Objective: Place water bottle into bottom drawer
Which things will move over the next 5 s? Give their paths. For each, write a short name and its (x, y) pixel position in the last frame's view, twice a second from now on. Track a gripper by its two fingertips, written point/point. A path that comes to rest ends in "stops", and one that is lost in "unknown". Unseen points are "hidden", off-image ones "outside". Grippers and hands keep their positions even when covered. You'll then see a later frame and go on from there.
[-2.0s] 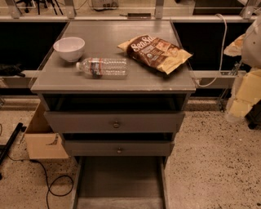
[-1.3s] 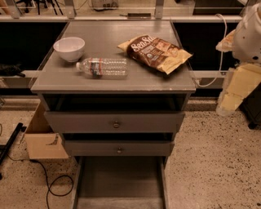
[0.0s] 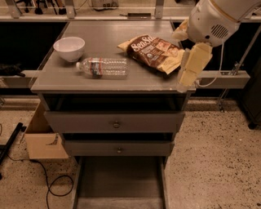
robot gripper with yellow fingers: (181, 89)/(173, 36) (175, 85)/(166, 37) (164, 75)/(153, 36) (159, 69)/(151, 30) (159, 69)/(154, 29) (154, 75)/(155, 29) (146, 74)/(151, 28) (144, 60)/(151, 16) (145, 58)/(153, 14) (142, 64)/(149, 22) (138, 70)/(145, 31)

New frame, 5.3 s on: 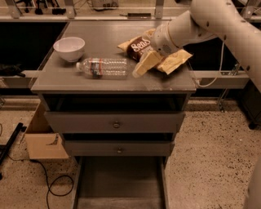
robot gripper with yellow fingers: (135, 75)/(143, 36) (129, 78)/(134, 41) (124, 78)/(128, 41) (120, 77)/(123, 40) (115, 77)/(120, 40) (115, 78)/(118, 42) (114, 81)/(118, 47) (114, 79)/(117, 49) (111, 72)/(113, 57) stops

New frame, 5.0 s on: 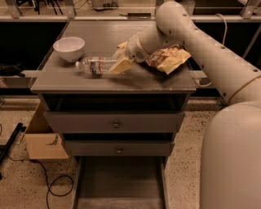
clear plastic water bottle: (103, 65) (106, 64) (115, 60) (134, 62) (147, 74) (152, 88) (149, 104) (141, 128) (138, 136) (130, 140) (123, 146)
robot gripper with yellow fingers: (111, 71)/(113, 57) (114, 70)/(116, 56) (124, 67)/(126, 51) (143, 70)/(146, 52) (157, 84)/(161, 65) (163, 99)/(166, 79) (159, 115)/(162, 95) (150, 139)/(154, 119) (147, 147)/(152, 127) (140, 151)/(144, 132) (132, 156)/(136, 138)

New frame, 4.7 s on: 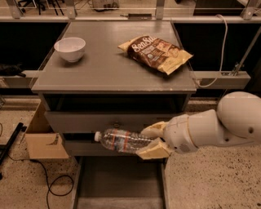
clear plastic water bottle: (127, 142) (121, 147) (118, 151) (118, 155) (121, 158) (118, 159) (118, 160) (119, 165) (120, 170) (119, 163) (120, 163)
robot gripper with yellow fingers: (137, 153)/(142, 133) (129, 157)/(133, 140) (126, 160)/(129, 144) (125, 162)/(129, 147) (127, 165)/(131, 151) (123, 165)/(128, 153) (123, 165)/(127, 154) (124, 171)/(129, 160) (126, 178)/(130, 165) (124, 169)/(128, 159) (125, 168)/(129, 159)

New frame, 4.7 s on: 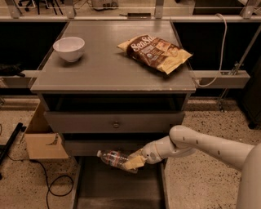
clear plastic water bottle: (119, 160) (121, 164) (119, 167) (117, 169) (118, 174) (118, 176) (118, 176) (118, 176) (117, 177) (117, 178) (117, 180)
robot gripper with yellow fingers: (124, 166)/(128, 157) (125, 169)/(129, 161) (124, 172)/(128, 164) (121, 174)/(125, 166) (123, 179)/(127, 171) (122, 181)/(126, 173) (122, 182)/(126, 173) (123, 183)/(126, 173) (123, 184)/(126, 173) (123, 186)/(126, 174) (123, 188)/(126, 175)

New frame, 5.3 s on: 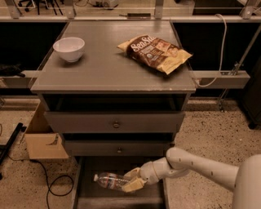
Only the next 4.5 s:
clear plastic water bottle: (115, 182) (112, 185) (112, 185) (112, 186) (113, 187) (115, 190) (117, 191) (116, 194) (118, 203) (114, 188)
robot gripper with yellow fingers: (123, 189)/(124, 176) (120, 190)/(121, 178) (119, 190)/(120, 179) (119, 191)/(120, 181) (120, 193)/(121, 182) (123, 195)/(124, 184) (125, 197)/(126, 187) (124, 199)/(125, 189) (126, 207)/(127, 198) (121, 194)/(123, 184)

